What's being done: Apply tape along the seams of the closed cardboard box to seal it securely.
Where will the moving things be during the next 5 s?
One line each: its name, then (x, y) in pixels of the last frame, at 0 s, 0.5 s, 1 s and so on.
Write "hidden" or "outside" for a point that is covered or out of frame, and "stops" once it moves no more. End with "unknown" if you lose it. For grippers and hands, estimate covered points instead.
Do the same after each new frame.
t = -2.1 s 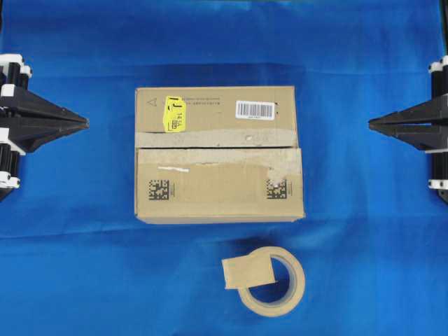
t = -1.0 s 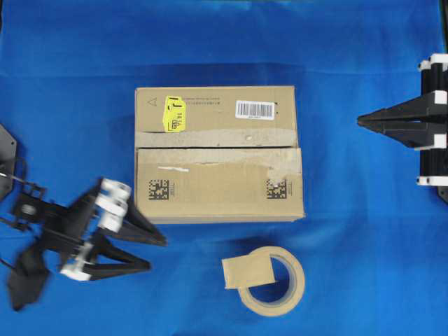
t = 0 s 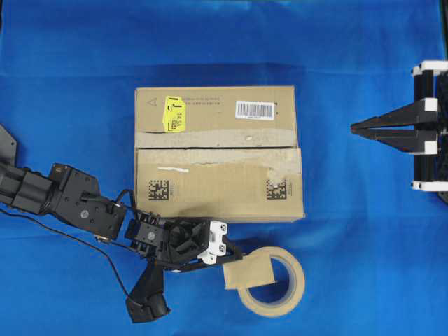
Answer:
tan tape strip: (249, 271) (248, 264) (247, 258) (246, 245) (241, 192) (235, 142) (229, 141) (223, 139) (220, 139) (218, 141) (216, 143)
robot's left gripper: (231, 264) (225, 282) (223, 275) (226, 254) (234, 185) (222, 144) (203, 149) (195, 151) stops
robot's right gripper: (362, 132) (357, 134) (357, 134) (354, 135) (348, 141) (343, 144) (340, 144) (335, 144) (305, 142) (242, 126) (226, 131)

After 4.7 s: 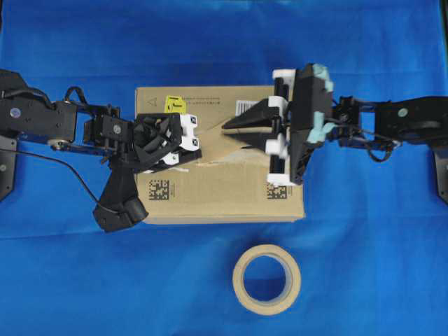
robot's left gripper: (195, 156) (195, 154) (195, 153) (193, 153) (193, 152) (187, 155) (184, 154) (173, 156) (191, 141) (209, 139) (213, 141)
robot's right gripper: (230, 127) (224, 131) (225, 133) (225, 133) (226, 133) (228, 135) (232, 135) (234, 135) (236, 124) (219, 109) (210, 132)

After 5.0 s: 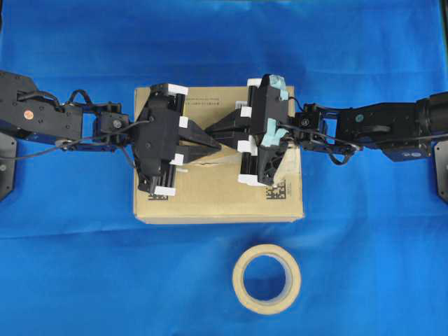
robot's left gripper: (213, 141) (196, 132) (177, 132) (180, 118) (215, 142) (206, 151) (190, 156) (176, 158) (158, 133) (84, 131) unknown
robot's right gripper: (210, 132) (213, 134) (238, 141) (242, 128) (211, 125) (207, 140) (216, 156) (237, 161) (268, 139) (345, 146) unknown

